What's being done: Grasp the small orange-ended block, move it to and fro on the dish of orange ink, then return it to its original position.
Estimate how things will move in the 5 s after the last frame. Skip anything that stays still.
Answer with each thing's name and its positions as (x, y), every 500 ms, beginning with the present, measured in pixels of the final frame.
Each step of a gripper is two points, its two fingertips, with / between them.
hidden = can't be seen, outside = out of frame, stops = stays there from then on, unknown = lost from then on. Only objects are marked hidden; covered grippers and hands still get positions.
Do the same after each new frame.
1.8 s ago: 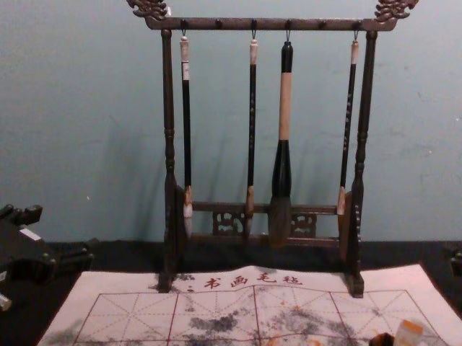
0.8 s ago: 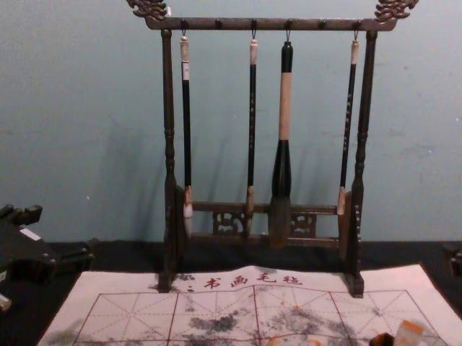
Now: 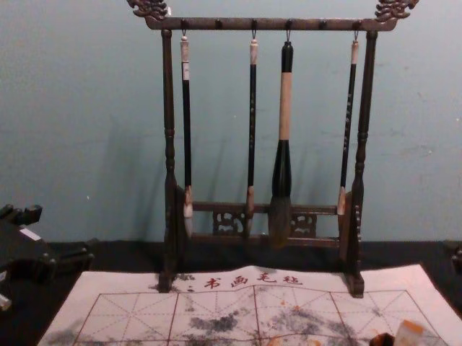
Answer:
robot's right gripper: (450, 246)/outside outside (438, 317)/outside outside/(447, 308) outside/(437, 305) outside/(429, 309) outside/(427, 309) outside/(425, 312) (407, 339)/(419, 321) (415, 333)/(418, 328) (414, 334)/(417, 329)

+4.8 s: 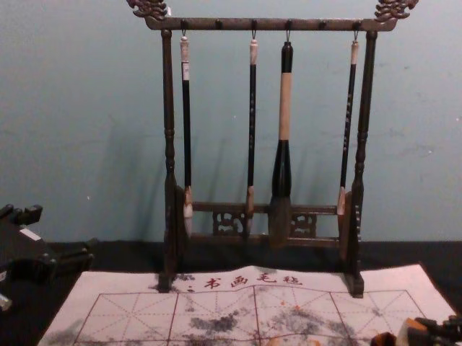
small orange-ended block: (408, 339) (407, 336) (413, 323) (398, 306) (378, 288) (333, 309) (305, 339) (284, 344) (291, 343) (298, 341) (306, 343)
dark brown block holder: (388, 342) (388, 341) (393, 337) (395, 338) (397, 340) (397, 340) hidden hidden hidden hidden hidden
robot's right gripper: (415, 333)/(418, 328) (414, 329)/(418, 324) (424, 306)/(427, 301) (427, 289)/(430, 285) (408, 257)/(412, 252) (346, 286)/(350, 280) (310, 332)/(313, 325) outside/(288, 341) (278, 339)/(281, 332) (296, 337)/(299, 330) (310, 345)/(312, 337)

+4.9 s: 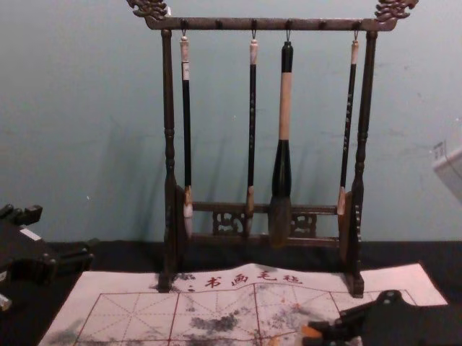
small orange-ended block: (309, 342) (292, 343) (289, 342) (295, 339) (296, 342) (283, 343) (279, 339) (294, 338) (294, 342) (279, 343) (280, 338)
robot's right gripper: (310, 342)/(312, 334) outside/(300, 342) (285, 344)/(288, 336) (295, 329)/(298, 322) outside/(304, 338) outside/(284, 345) (277, 333)/(280, 326) (297, 327)/(299, 319) (299, 344)/(301, 336) (280, 345)/(283, 337) (276, 332)/(279, 324)

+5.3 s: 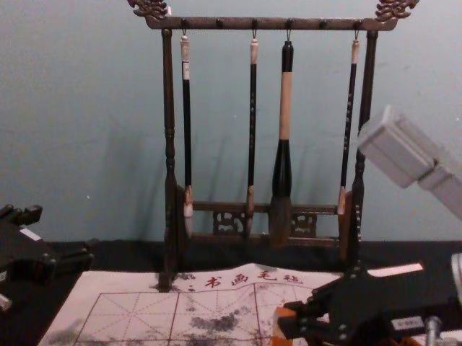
small orange-ended block: (283, 335) (306, 301) (366, 268) (406, 276) (420, 297) (418, 309) (414, 320) (404, 328) (395, 334) (394, 338) (396, 340)
dark brown block holder: (397, 340) (397, 340) (397, 340) (397, 340) (397, 340) (397, 340) (397, 340) (395, 341) (390, 342) (384, 342) (384, 342)
robot's right gripper: (285, 323)/(287, 316) (309, 285)/(313, 278) (376, 245)/(379, 240) (416, 256)/(420, 251) (431, 278)/(435, 273) (428, 292)/(432, 287) (423, 301)/(427, 297) (411, 312)/(415, 307) (402, 326)/(406, 321) (400, 334)/(403, 329) (401, 335)/(404, 329)

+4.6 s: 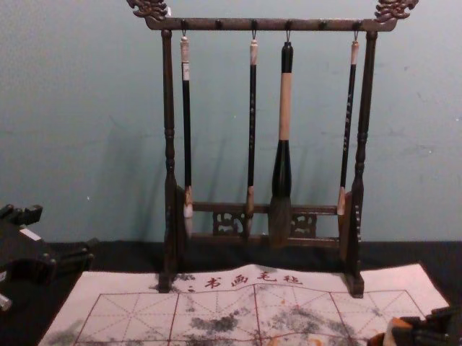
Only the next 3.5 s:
robot's right gripper: (400, 334)/(404, 329) (401, 335)/(404, 329) (400, 337)/(405, 330) outside/(408, 320) outside/(414, 312) (389, 260)/(429, 232) (452, 252)/outside (457, 303)/outside

